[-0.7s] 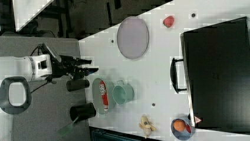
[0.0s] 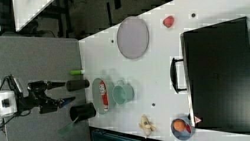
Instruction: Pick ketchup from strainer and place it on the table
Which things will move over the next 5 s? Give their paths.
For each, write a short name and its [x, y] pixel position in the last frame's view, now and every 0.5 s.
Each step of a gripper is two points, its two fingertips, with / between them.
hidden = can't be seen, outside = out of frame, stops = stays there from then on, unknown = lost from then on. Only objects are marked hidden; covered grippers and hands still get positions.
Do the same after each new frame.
red ketchup bottle: [104, 95] [104, 95] [104, 95] [104, 95] [104, 95] [104, 95] [104, 94] [100, 95] [92, 96] [83, 96] [88, 82]
black robot gripper: [65, 84]/[75, 98] [66, 93]/[74, 99] [68, 99]/[75, 101] [79, 100]/[84, 100] [96, 96]/[100, 97] [103, 93]/[106, 93] [104, 92]/[107, 92] [101, 93]/[104, 94] [93, 95]/[96, 95] [84, 94]/[87, 94] [90, 80]/[93, 80]

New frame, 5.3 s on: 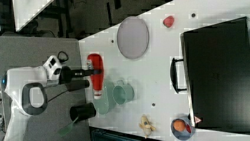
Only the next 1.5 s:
red ketchup bottle: [96, 74] [120, 75] [137, 79] [151, 84]
black robot gripper: [98, 72]/[102, 72] [123, 73]/[127, 73] [137, 79]/[140, 79] [149, 84]/[152, 84]

